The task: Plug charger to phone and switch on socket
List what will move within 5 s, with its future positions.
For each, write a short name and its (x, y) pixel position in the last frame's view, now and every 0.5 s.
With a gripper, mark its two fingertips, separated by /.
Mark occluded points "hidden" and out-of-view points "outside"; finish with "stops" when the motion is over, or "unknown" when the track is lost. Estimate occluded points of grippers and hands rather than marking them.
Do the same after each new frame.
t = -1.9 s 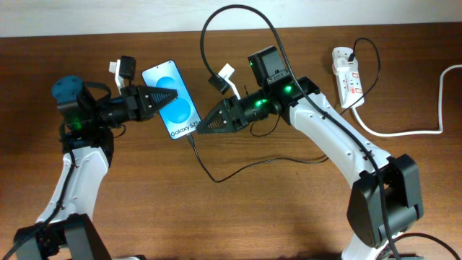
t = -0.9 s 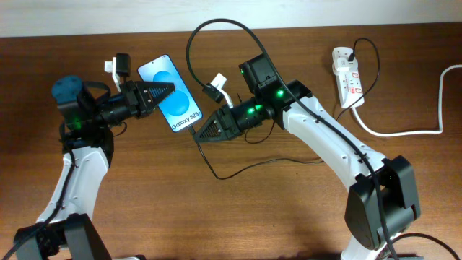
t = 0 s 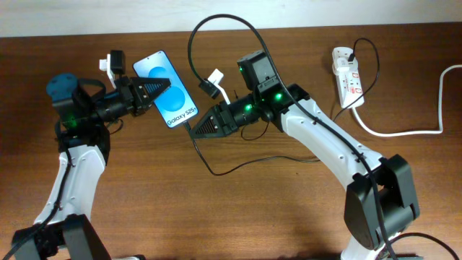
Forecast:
blue-screen Galaxy phone: (165, 89) (171, 88) (174, 98) (176, 108) (191, 118) (201, 125) (210, 136) (209, 138) (206, 139) (208, 140) (211, 142)
black charging cable: (305, 158) (305, 159) (304, 161) (303, 162) (306, 166) (309, 169) (308, 171) (311, 171) (313, 171) stops
robot's left gripper: (171, 84)/(171, 83) (178, 83)/(178, 83) (183, 95)/(183, 95) (182, 101)/(182, 101) (190, 104)/(190, 104) (204, 119)/(204, 118) (215, 131)/(215, 131) (212, 138)/(212, 138) (207, 131)/(207, 130) (207, 137)/(210, 136) (205, 139)/(211, 137)
robot's right gripper: (191, 135)/(191, 135) (191, 136)/(191, 136) (195, 135)/(196, 136) (203, 136)/(208, 139) (250, 124)/(263, 130) (261, 131)/(281, 134) (261, 131)/(285, 134) (267, 124)/(294, 125) (273, 123)/(302, 124) stops

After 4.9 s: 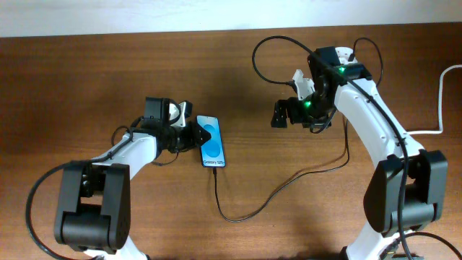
robot's left gripper: (205, 138)/(211, 136) (200, 142)/(208, 139) (197, 145)/(206, 142) (164, 148)/(184, 142) (121, 181)/(153, 176) (112, 205)/(147, 203) (128, 213)/(160, 221) (116, 227)/(160, 241) (119, 242)/(162, 254) outside outside
robot's right gripper: (273, 124)/(302, 125) (273, 124)/(302, 125) (273, 125)/(302, 126) (275, 131)/(304, 132) (281, 148)/(313, 151) (309, 159)/(348, 166) (338, 179)/(382, 194) (338, 180)/(381, 195) (354, 132)/(365, 140) (395, 93)/(395, 93) (402, 64)/(402, 64)

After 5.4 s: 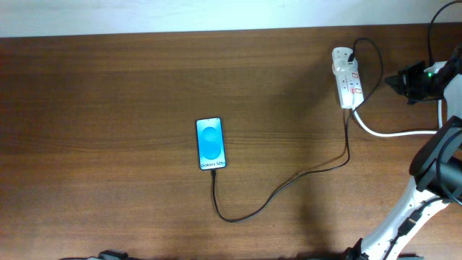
robot's right gripper: (386, 78)/(386, 78) (362, 73)/(362, 73) (353, 74)/(353, 74) (353, 73)/(353, 73) (353, 72)/(353, 73) (353, 73)/(353, 74) (354, 75)/(354, 75) (354, 70)/(354, 71) (354, 72)/(354, 72) (346, 76)/(346, 76) (382, 81)/(382, 81)

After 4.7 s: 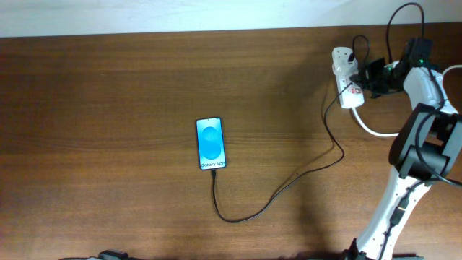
robot's right gripper: (352, 78)/(352, 78) (403, 80)/(403, 81) (435, 73)/(435, 73) (425, 137)/(426, 137) (415, 175)/(416, 175) (392, 236)/(407, 237) outside (336, 255)/(380, 251) (325, 203)/(363, 192) (317, 200)/(356, 180) (321, 176)/(360, 161)

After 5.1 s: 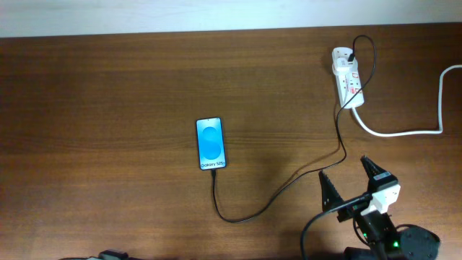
robot's left gripper: outside outside outside outside outside outside outside outside outside (109, 216)/(154, 221) (107, 181)/(150, 179)
robot's right gripper: (321, 171)/(360, 157) (321, 164)/(358, 152) (323, 160)/(360, 150) (327, 158)/(363, 154) (334, 156)/(371, 155) stops

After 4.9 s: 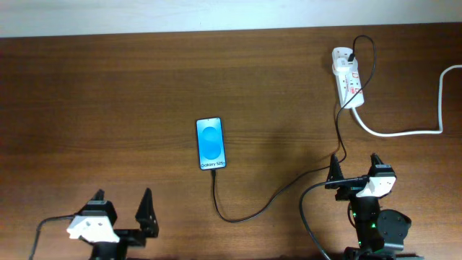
robot's left gripper: (104, 189)/(148, 188) (121, 161)/(160, 160) (113, 163)/(152, 158) (114, 165)/(153, 160) (117, 165)/(157, 163) stops

